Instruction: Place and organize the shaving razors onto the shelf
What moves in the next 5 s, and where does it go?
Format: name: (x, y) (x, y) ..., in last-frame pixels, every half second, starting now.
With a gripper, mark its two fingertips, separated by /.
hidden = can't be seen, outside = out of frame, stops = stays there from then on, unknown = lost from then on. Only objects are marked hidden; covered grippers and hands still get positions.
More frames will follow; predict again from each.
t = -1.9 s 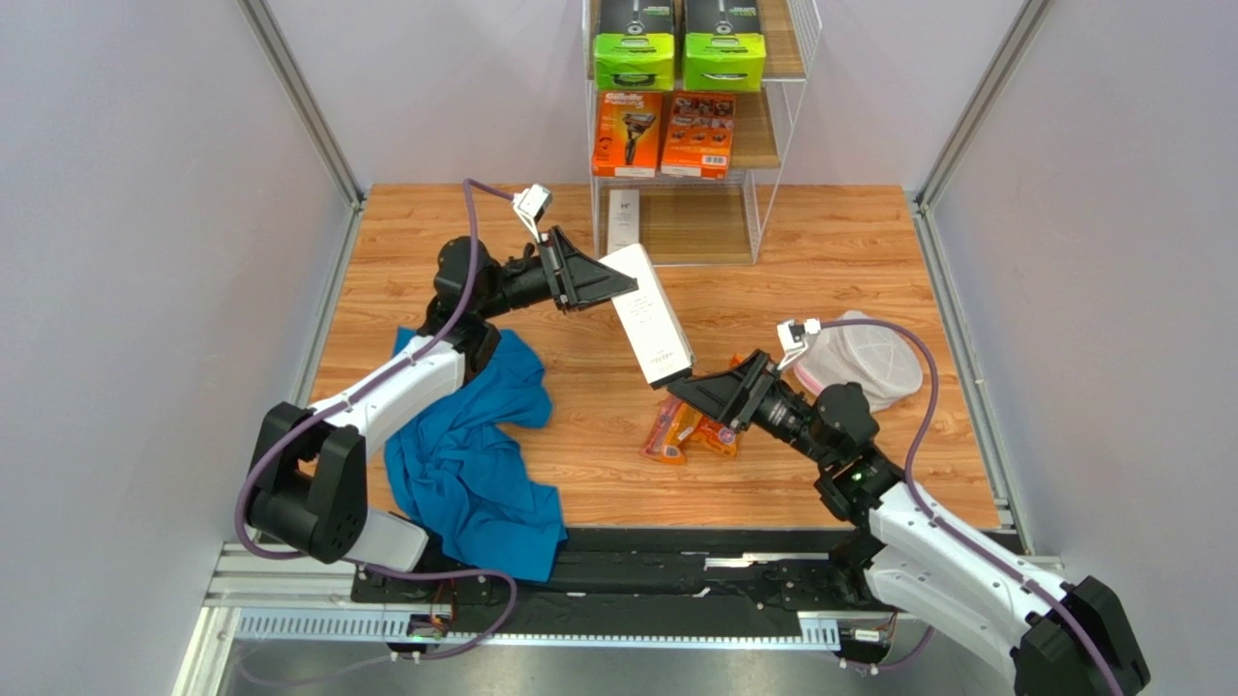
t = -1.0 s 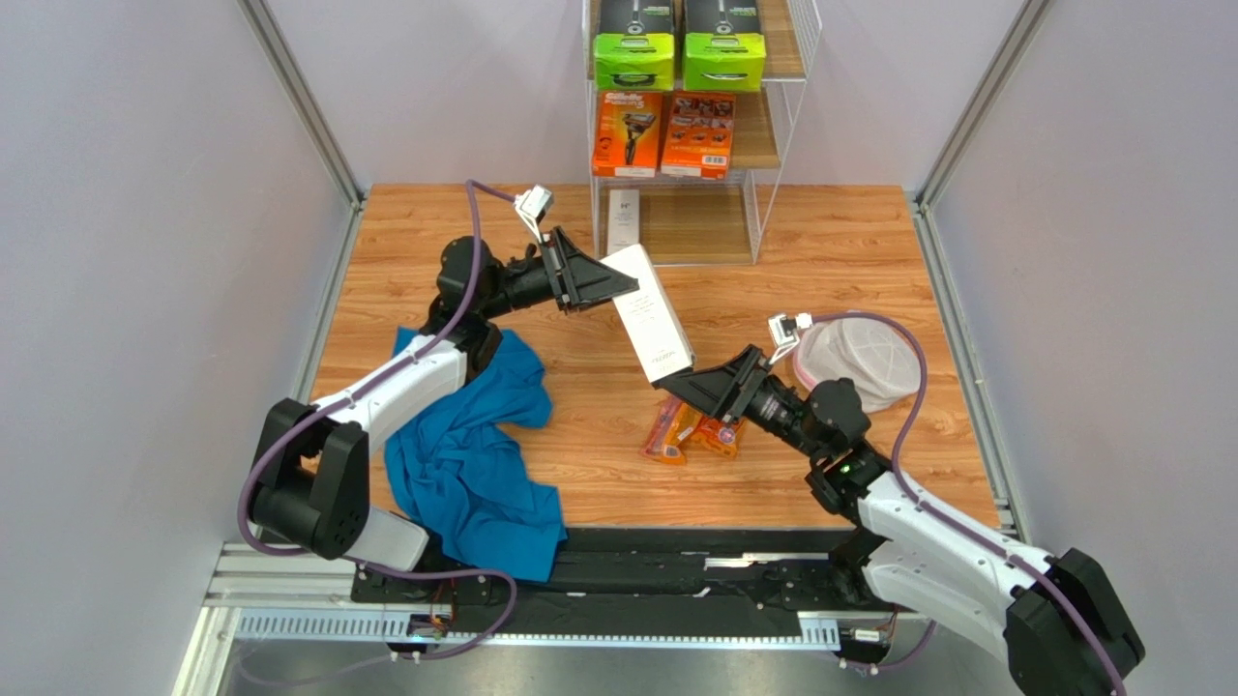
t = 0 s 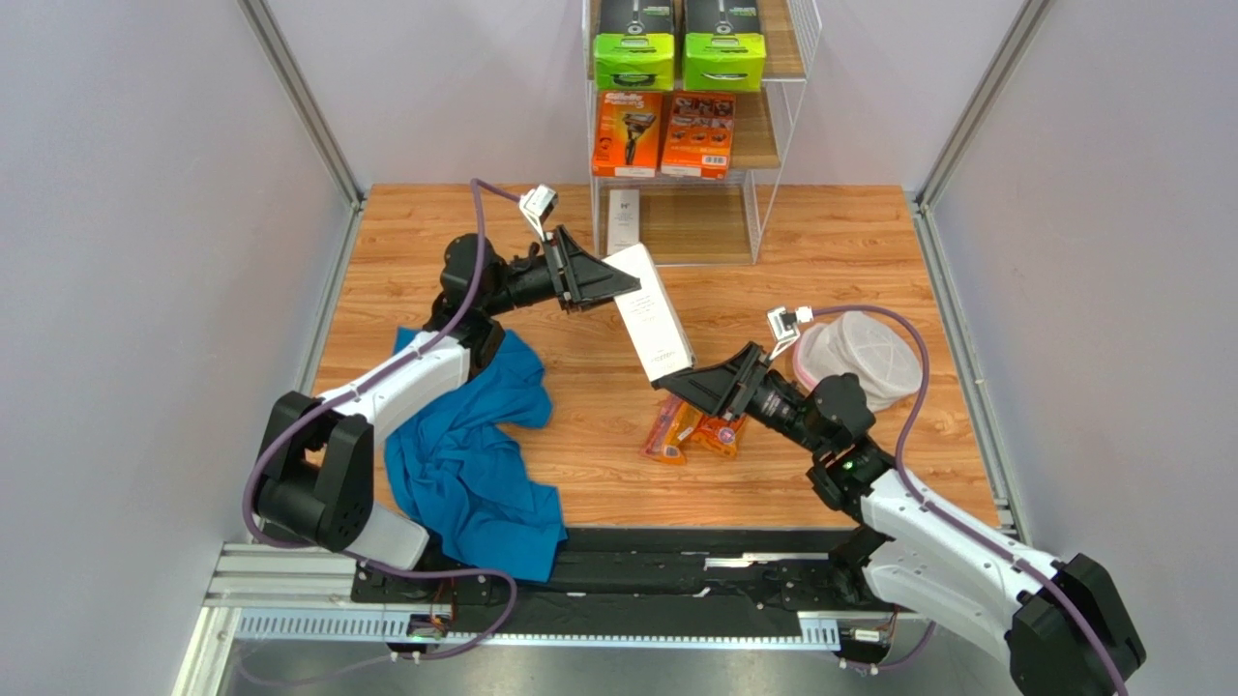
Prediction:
white razor box: (648, 315) (650, 314) (648, 315) (647, 316) (648, 320) (654, 325) (663, 297) (646, 244) (667, 219) (658, 222) (654, 224)
robot's left gripper: (638, 285)/(639, 281) (638, 282)/(640, 278) (638, 282)/(640, 279) (637, 287)/(638, 284) (634, 296)/(636, 291) (593, 323)/(619, 319) (552, 366)/(584, 369) (538, 407)/(570, 412) (537, 421)/(569, 425) stops
robot's right gripper: (660, 379)/(666, 380) (675, 389)/(678, 386) (663, 382)/(670, 381) (652, 368)/(657, 369) (655, 372)/(657, 373) (660, 368)/(664, 371) (662, 329)/(666, 334) (646, 272)/(649, 279) (661, 240)/(663, 248) (655, 240)/(657, 248) (650, 241)/(652, 250)

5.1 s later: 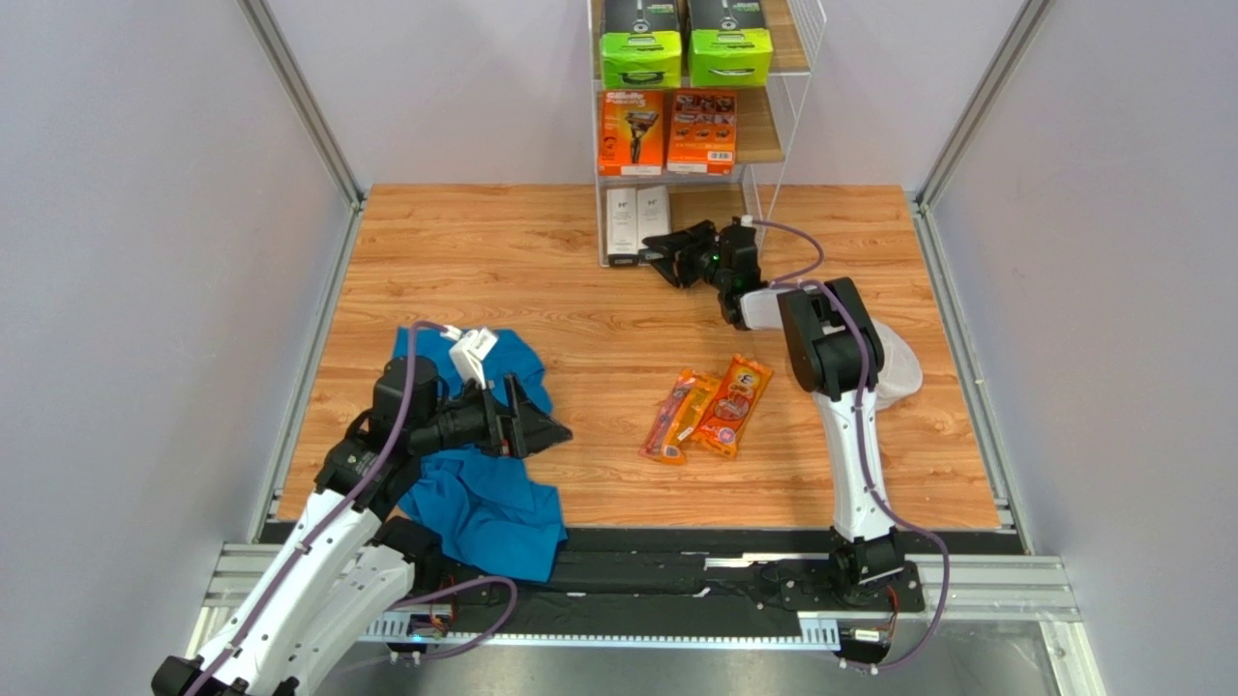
orange disposable razor pack: (677, 418) (677, 418) (677, 418) (677, 418) (677, 418) (677, 418) (671, 420) (670, 408) (679, 369) (694, 366) (690, 371)
robot's left gripper: (540, 428)/(569, 431) (538, 434)/(568, 438) (536, 436)/(567, 439) (580, 421)/(618, 429) (628, 402)/(672, 413) (659, 389)/(700, 401) (674, 404)/(682, 407) (684, 393)/(684, 393) (694, 350)/(694, 350) (708, 349)/(708, 349) (698, 355)/(699, 355)
robot's right gripper: (648, 240)/(651, 255) (643, 245)/(650, 280) (652, 271)/(664, 310) (677, 294)/(700, 329) (740, 366)/(767, 396) (750, 398)/(779, 430) (751, 407)/(781, 440) (739, 412)/(769, 441) (713, 400)/(736, 418) (680, 396)/(697, 408) (684, 395)/(684, 395)

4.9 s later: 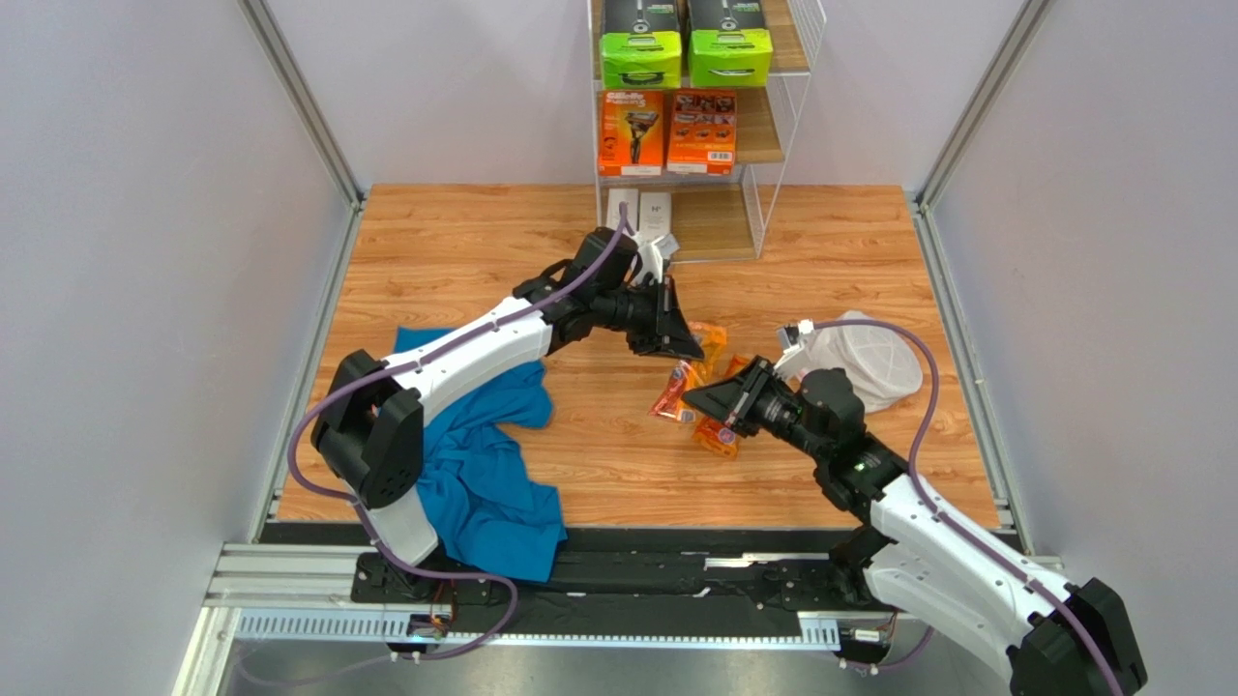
orange disposable razor pack: (689, 373) (696, 358) (686, 286) (688, 262) (689, 261) (689, 273) (692, 284) (687, 288) (686, 290) (690, 292) (676, 330)
robot's left gripper: (701, 355)/(701, 355) (622, 345)/(652, 341) (560, 378)/(592, 378) (548, 409)/(580, 410) (545, 421)/(576, 422) (543, 428)/(573, 429) (551, 430)/(581, 429) (557, 424)/(586, 424) (561, 423)/(590, 422) (563, 419)/(590, 418) (602, 378)/(626, 379)
robot's right gripper: (684, 394)/(684, 394) (682, 377)/(682, 377) (677, 299)/(677, 299) (685, 276)/(685, 276) (685, 264)/(687, 265) (691, 263)/(706, 272) (696, 294)/(707, 301) (693, 293)/(707, 306) (687, 285)/(699, 297) (691, 299)/(691, 299) (678, 333)/(678, 333)

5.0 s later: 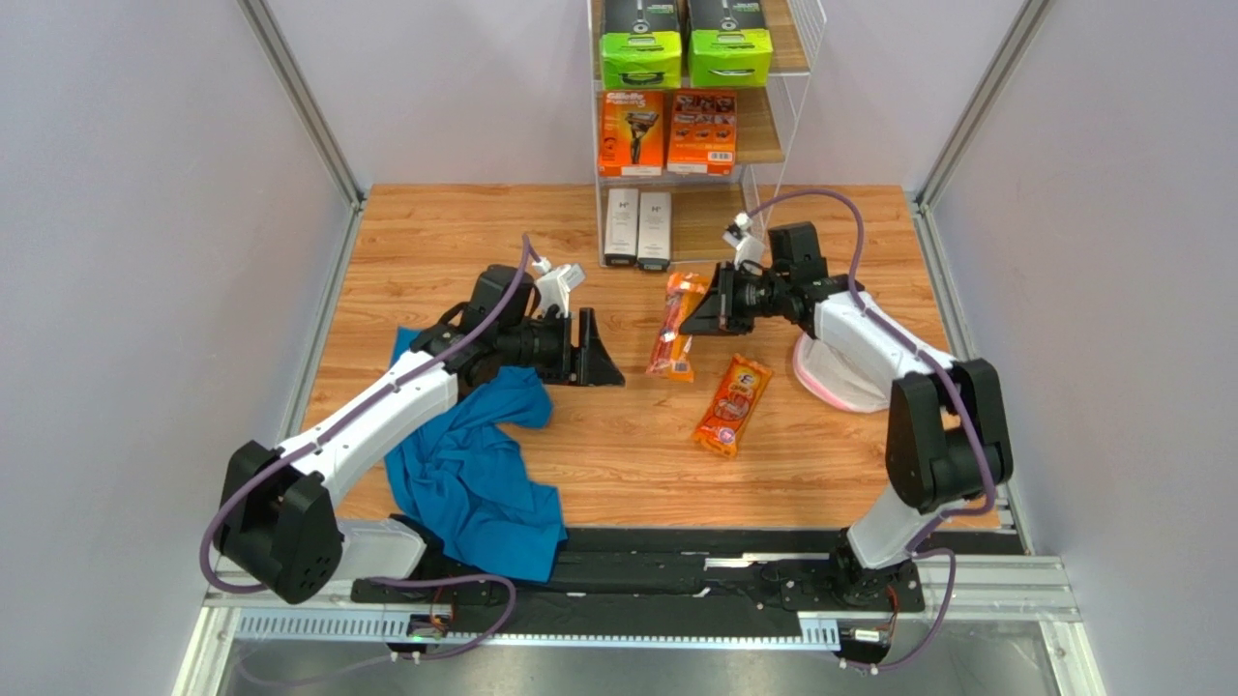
orange disposable razor pack: (677, 327) (660, 390) (654, 401) (653, 383) (662, 341) (667, 322) (670, 328) (677, 342) (686, 300) (689, 243) (694, 222)
robot's left gripper: (599, 379)/(623, 380) (634, 357)/(651, 354) (653, 362)/(653, 362) (652, 330)/(652, 330) (652, 281)/(652, 281) (651, 276)/(651, 276) (654, 287)/(654, 287) (632, 307)/(646, 294) (542, 339)/(578, 324) (539, 394)/(575, 381) (539, 405)/(574, 395)
robot's right gripper: (680, 330)/(680, 330) (664, 394)/(664, 394) (656, 397)/(657, 396) (674, 384)/(700, 388) (709, 364)/(709, 383) (690, 353)/(686, 372) (676, 346)/(675, 349) (683, 356)/(683, 358) (688, 314)/(689, 316) (692, 246)/(693, 249) (695, 226)/(696, 229)

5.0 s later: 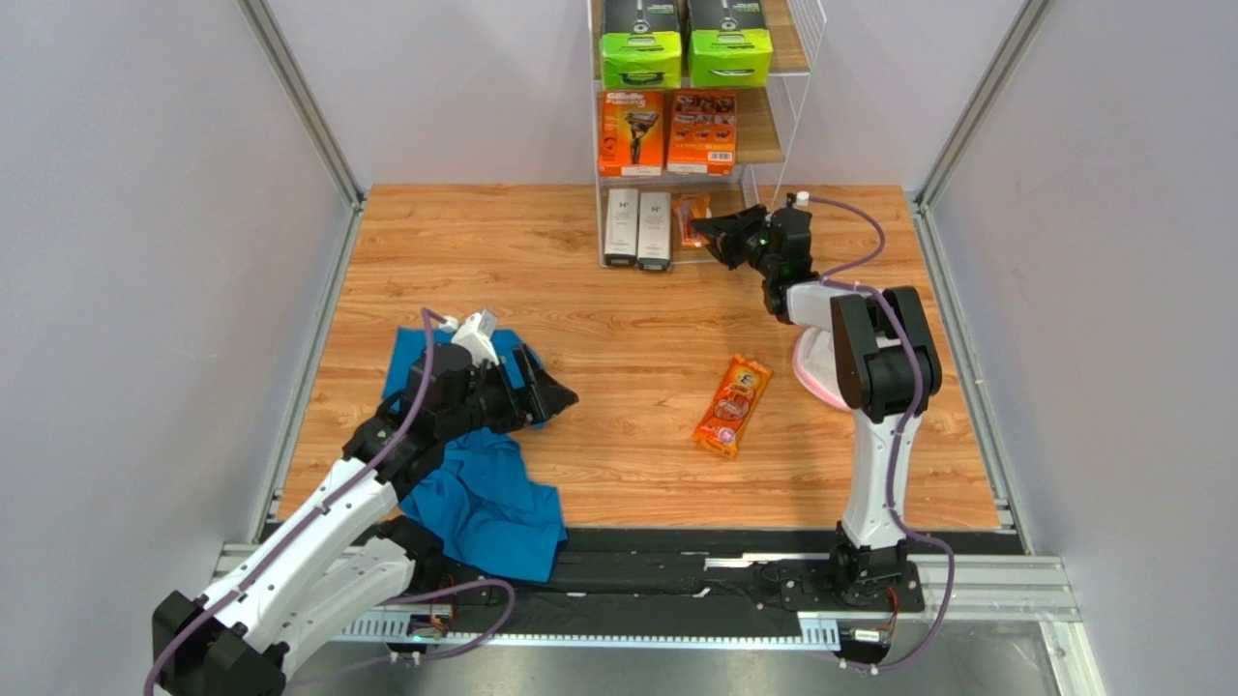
orange disposable razor pack: (733, 406) (733, 406) (733, 406) (733, 406) (733, 406) (733, 406) (733, 406) (716, 390) (695, 360) (703, 351) (690, 364)
robot's left gripper: (539, 405)/(574, 395) (540, 409)/(574, 400) (540, 410)/(574, 401) (539, 418)/(573, 410) (585, 402)/(623, 402) (690, 381)/(731, 393) (723, 382)/(759, 395) (720, 405)/(720, 405) (698, 335)/(698, 335) (705, 333)/(705, 333) (689, 346)/(689, 346)
robot's right gripper: (695, 222)/(696, 225) (690, 228)/(691, 231) (688, 229)/(693, 247) (680, 244)/(693, 282) (697, 285)/(719, 323) (758, 333)/(787, 367) (774, 395)/(804, 430) (766, 416)/(796, 451) (725, 403)/(751, 429) (690, 384)/(716, 403) (685, 384)/(687, 385)

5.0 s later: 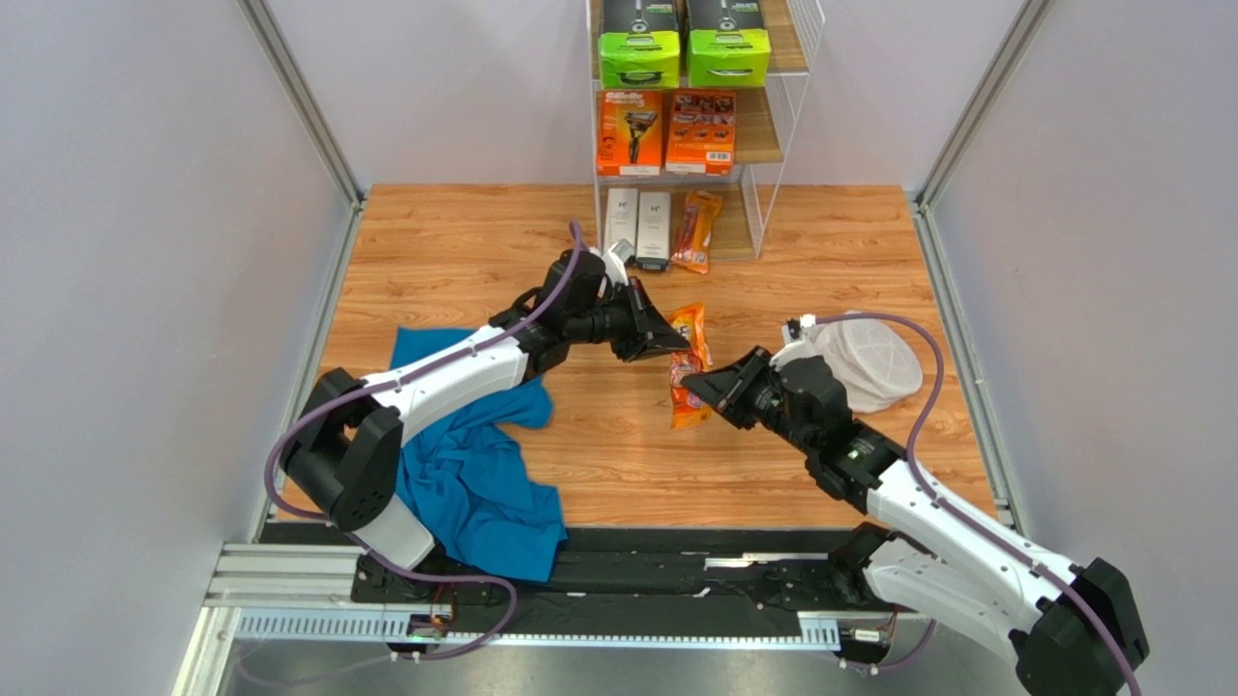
orange disposable razor pack: (689, 365) (715, 379) (719, 294) (715, 241) (724, 231) (735, 238) (732, 247) (723, 247) (723, 240) (719, 228) (725, 226)
robot's left gripper: (688, 345)/(689, 345) (620, 355)/(647, 349) (571, 417)/(599, 413) (563, 436)/(591, 432) (561, 451)/(587, 448) (561, 454)/(585, 451) (561, 459)/(583, 456) stops
robot's right gripper: (686, 383)/(687, 385) (710, 395)/(714, 398) (716, 301)/(719, 305) (719, 252)/(721, 256) (722, 243)/(724, 247) (729, 248)/(740, 265) (721, 251)/(741, 280) (715, 267)/(723, 279) (721, 264)/(722, 266) (729, 252)/(731, 256) (726, 259)/(748, 290)

